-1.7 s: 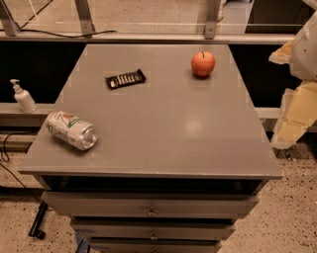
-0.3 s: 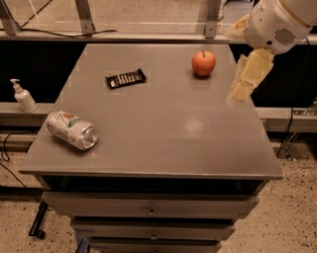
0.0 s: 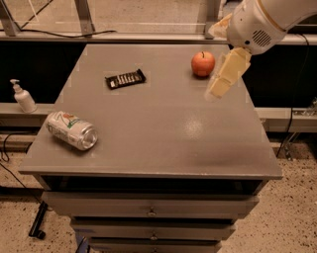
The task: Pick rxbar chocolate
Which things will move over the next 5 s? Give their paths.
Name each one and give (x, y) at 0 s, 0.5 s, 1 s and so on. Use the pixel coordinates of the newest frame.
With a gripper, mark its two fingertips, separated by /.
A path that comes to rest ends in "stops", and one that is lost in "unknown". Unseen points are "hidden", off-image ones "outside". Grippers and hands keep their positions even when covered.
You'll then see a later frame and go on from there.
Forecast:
black rxbar chocolate bar: (126, 79) (126, 79) (126, 79) (126, 79) (126, 79) (126, 79) (126, 79) (126, 79) (126, 80) (124, 84) (117, 91)
robot gripper: (209, 98)/(210, 31) (205, 94)/(208, 28) (179, 89)/(192, 27) (147, 81)/(168, 33) (129, 78)/(152, 38) (120, 80)/(143, 44) (117, 87)/(139, 53) (114, 87)/(129, 63) (117, 85)/(124, 73) (121, 82)/(123, 75) (126, 72)/(124, 68)

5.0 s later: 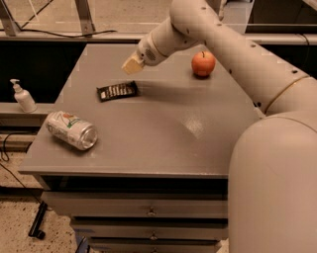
black rxbar chocolate bar: (117, 91) (117, 92) (116, 93) (116, 93) (116, 93) (116, 93) (116, 93) (116, 93) (116, 93) (117, 91) (117, 84)
robot gripper: (126, 72)/(124, 68) (118, 52)/(115, 47) (114, 52)/(111, 46) (115, 63)/(112, 57) (111, 79)/(116, 59) (108, 93)/(121, 59) (110, 101)/(121, 67) (112, 105)/(121, 74) (113, 104)/(120, 79) (115, 99)/(118, 84) (116, 89)/(116, 78)

